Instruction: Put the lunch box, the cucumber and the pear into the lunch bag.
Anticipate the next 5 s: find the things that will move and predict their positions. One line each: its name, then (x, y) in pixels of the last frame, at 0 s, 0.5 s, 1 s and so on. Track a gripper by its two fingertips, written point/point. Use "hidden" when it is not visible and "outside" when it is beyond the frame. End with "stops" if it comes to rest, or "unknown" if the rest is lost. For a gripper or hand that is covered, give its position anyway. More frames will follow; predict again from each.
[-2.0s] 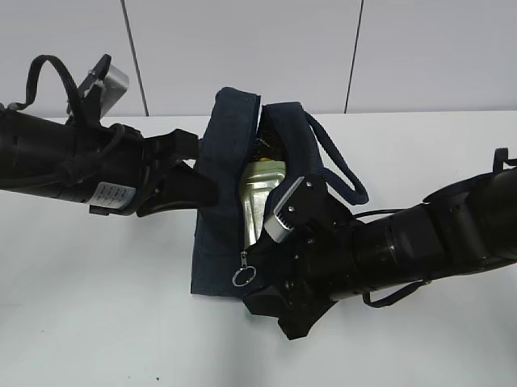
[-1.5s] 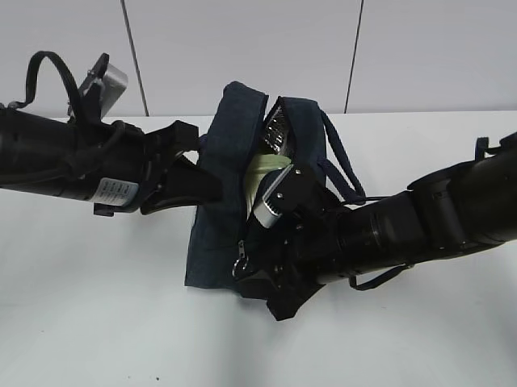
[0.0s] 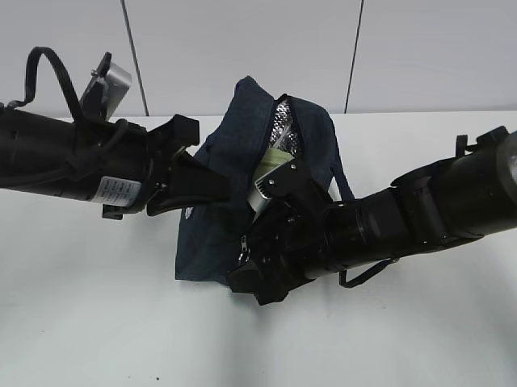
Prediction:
robot's right gripper: (231, 280)/(249, 260) (239, 270)/(255, 254) (243, 267)/(255, 255) (248, 263)/(254, 258) (237, 269)/(252, 255) (234, 261)/(242, 253) (218, 267)/(228, 256) (212, 276)/(222, 263) (212, 277)/(225, 259) (218, 277)/(234, 255) (230, 263)/(231, 263)

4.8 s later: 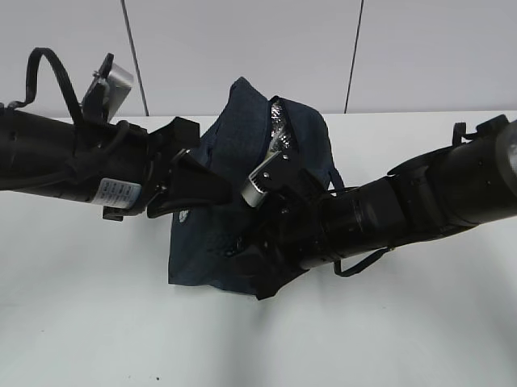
dark blue lunch bag: (250, 189) (250, 190) (246, 197) (243, 210) (240, 224) (241, 227) (244, 233) (242, 243) (238, 249) stops
robot's left gripper: (231, 195)/(231, 195) (231, 194)/(231, 194) (230, 191)/(230, 191) (228, 207)/(229, 206) (196, 197)/(212, 192) (190, 229)/(206, 228) (222, 268)/(242, 271) (225, 292)/(226, 293) (204, 310)/(204, 310) (202, 315)/(202, 315) (191, 300)/(211, 313)
robot's right gripper: (228, 265)/(232, 261) (236, 270)/(237, 269) (259, 259)/(259, 259) (265, 247)/(265, 247) (264, 254)/(265, 254) (264, 252)/(265, 251) (261, 245)/(261, 245) (261, 253)/(261, 253) (240, 202)/(241, 202) (236, 197)/(237, 196) (234, 197)/(235, 197)

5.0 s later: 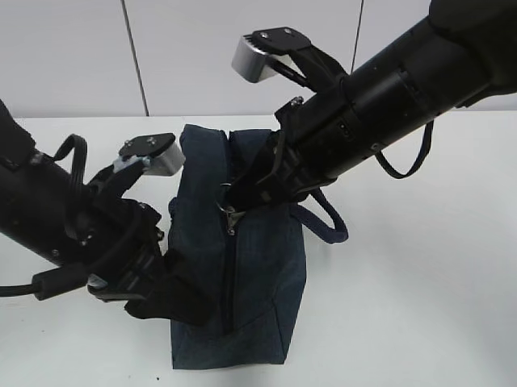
robot's left gripper: (193, 303)/(210, 315) (187, 245)/(211, 260) (200, 244)/(212, 248) (205, 246)/(205, 246) (202, 250)/(202, 250) (200, 249)/(200, 249) (198, 252)/(198, 252) (196, 260)/(196, 260) (196, 262)/(196, 262) (194, 259)/(194, 259) (183, 254)/(197, 261)
robot's right gripper: (234, 198)/(235, 197) (234, 195)/(234, 195) (233, 194)/(233, 193) (231, 173)/(231, 173) (234, 166)/(235, 166) (222, 151)/(222, 151) (245, 134)/(246, 134) (247, 90)/(247, 90) (242, 98)/(242, 98) (256, 113)/(256, 113) (256, 113)/(256, 113)

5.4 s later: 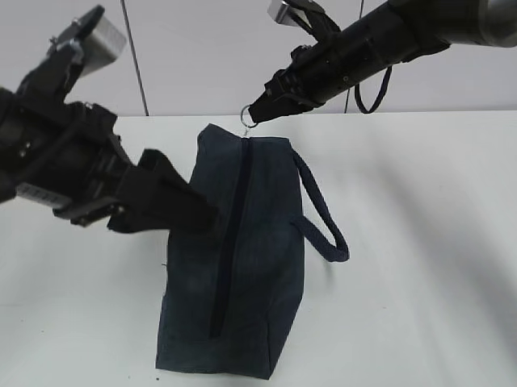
dark blue lunch bag: (233, 252) (228, 253) (224, 252) (219, 251) (217, 242) (215, 232) (213, 226) stops
robot's left gripper: (178, 215)/(208, 222) (168, 136)/(199, 134) (199, 141)/(223, 141) (212, 145)/(213, 145) (215, 128)/(216, 128) (218, 115)/(219, 115) (223, 112)/(224, 112) (218, 109)/(221, 109) (185, 103)/(206, 110) (86, 64)/(115, 74) outside
robot's right gripper: (256, 114)/(256, 114) (255, 115)/(256, 115) (255, 114)/(255, 114) (254, 113)/(254, 112) (256, 128)/(257, 128) (256, 138)/(257, 138) (249, 121)/(261, 118) (289, 102)/(308, 96) (328, 80)/(353, 74) (351, 41)/(377, 37) outside

